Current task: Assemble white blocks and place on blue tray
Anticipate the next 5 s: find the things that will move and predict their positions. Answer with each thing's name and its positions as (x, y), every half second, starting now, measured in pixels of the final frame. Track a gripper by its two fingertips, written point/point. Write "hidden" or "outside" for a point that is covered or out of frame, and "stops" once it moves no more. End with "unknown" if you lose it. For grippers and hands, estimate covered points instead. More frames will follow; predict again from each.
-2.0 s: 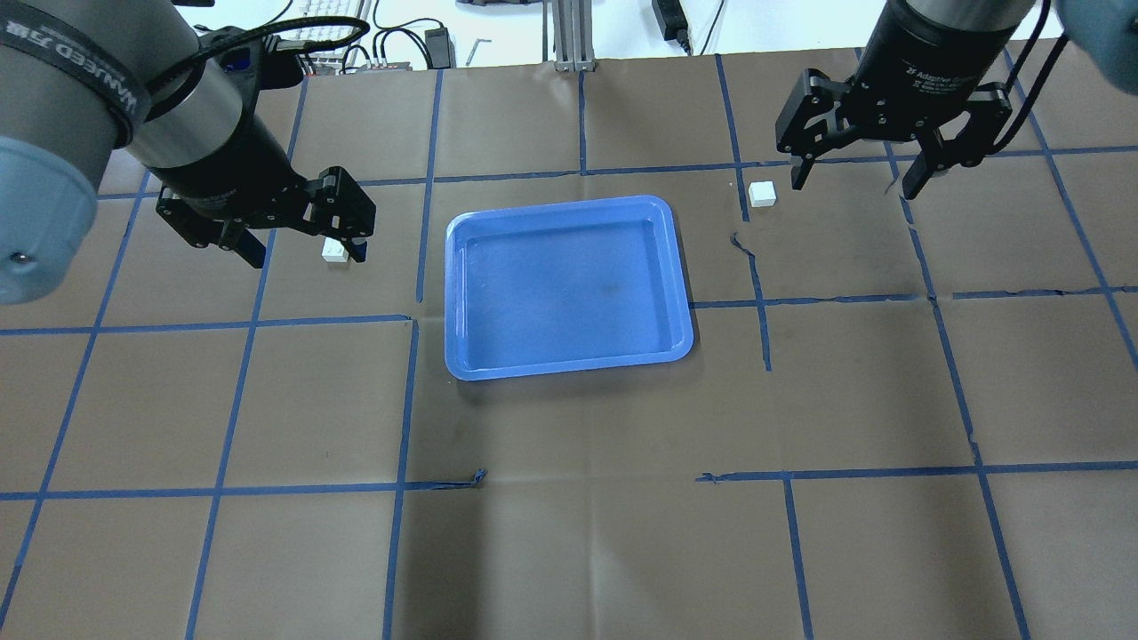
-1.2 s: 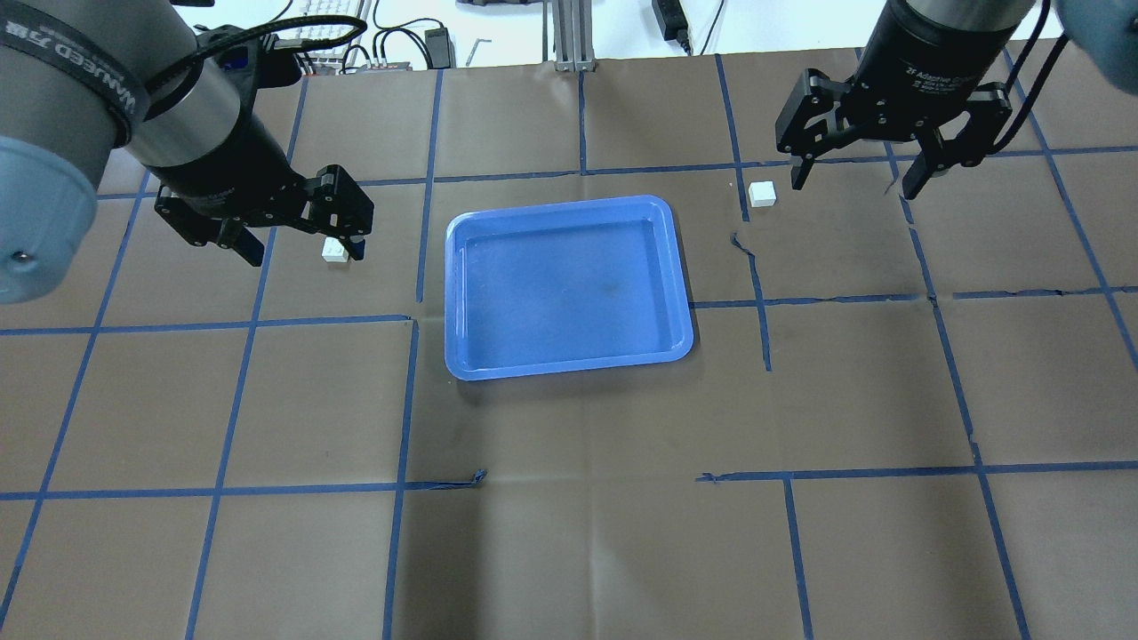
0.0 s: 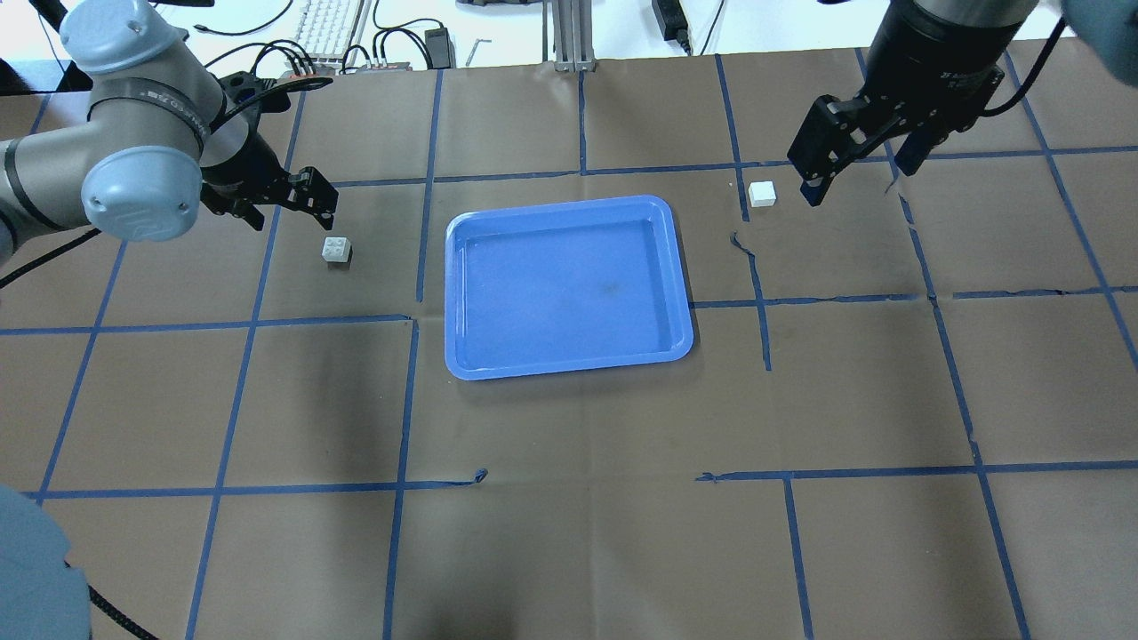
white block: (336, 251) (336, 251) (336, 251) (341, 238) (447, 250) (534, 286) (545, 304) hidden hidden (546, 306) (546, 306)
white block: (761, 194) (761, 194) (761, 194) (761, 194) (761, 194) (761, 194) (761, 194) (761, 194) (763, 188) (767, 178) (773, 160)
robot's left gripper: (276, 222)/(336, 223) (305, 236)/(357, 240) (326, 246)/(349, 248) (341, 226)/(361, 231) (470, 236)/(484, 252) (533, 273)/(537, 294) (543, 292)/(545, 313) (545, 273)/(550, 320) (522, 242)/(535, 302) (425, 242)/(473, 296) (370, 247)/(450, 263)
robot's right gripper: (817, 202)/(892, 163) (844, 173)/(860, 103) (907, 114)/(883, 48) (885, 127)/(861, 68) (828, 149)/(813, 95) (794, 182)/(782, 132) (780, 208)/(769, 159) (775, 218)/(765, 170) (765, 206)/(760, 185) (768, 192)/(764, 173) (776, 165)/(772, 144)

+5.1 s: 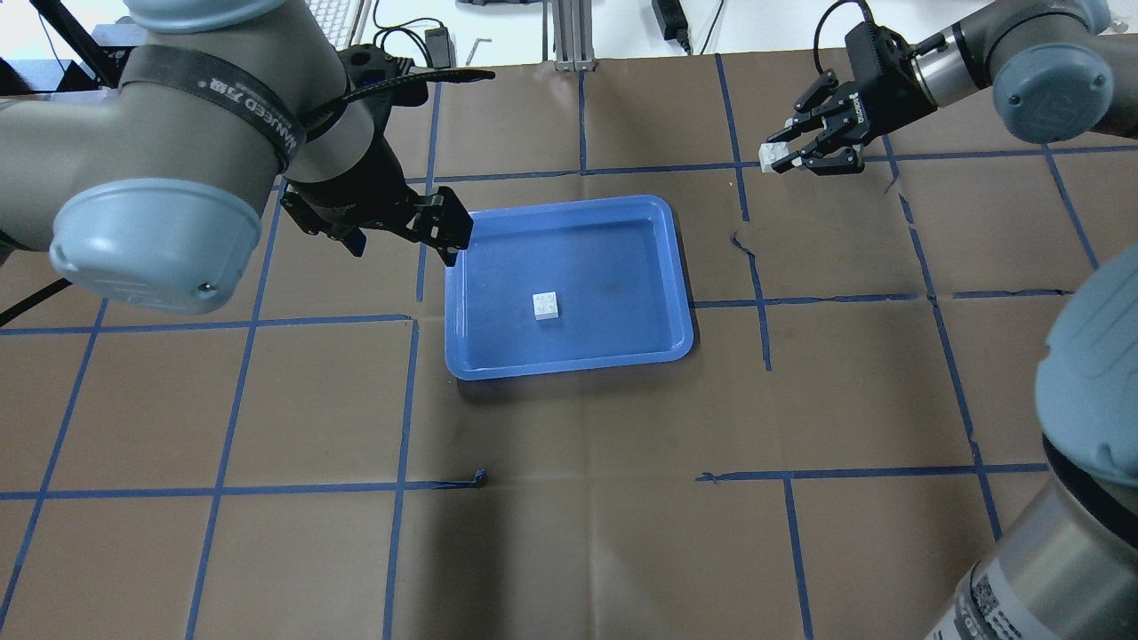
white block: (773, 156) (714, 209) (668, 240) (622, 271) (588, 294) (584, 298) (572, 305) stops
robot's right gripper: (773, 170)/(769, 148) (716, 219)/(713, 196) (614, 253)/(616, 230) (582, 290)/(585, 267) (585, 306)/(587, 285) (578, 310)/(580, 288) (570, 316)/(571, 294) stops

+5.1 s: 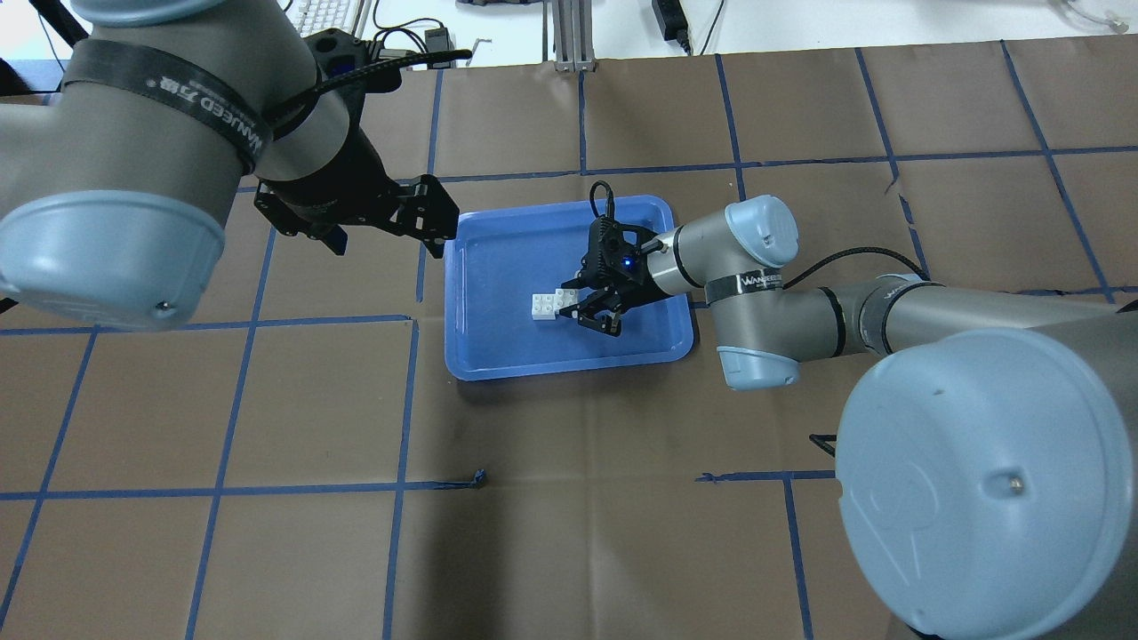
robot's right gripper: (565, 312)/(567, 290) (566, 314)/(567, 292) (565, 315)/(567, 294) (561, 320)/(562, 299) (560, 320)/(562, 298) (560, 319)/(562, 297) (560, 319)/(562, 297) (560, 323)/(563, 291) (562, 292)/(571, 237) (585, 234)/(604, 181) (676, 199)/(711, 154)

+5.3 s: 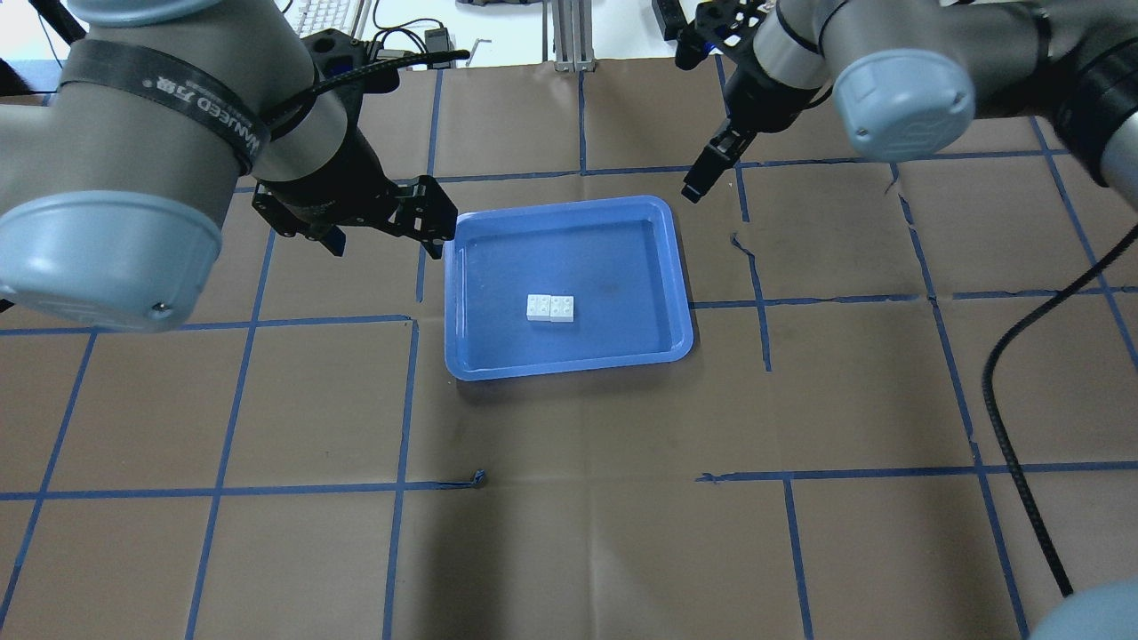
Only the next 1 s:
robot's right gripper: (722, 195)/(769, 154) (792, 203)/(876, 178) (813, 190)/(916, 178)

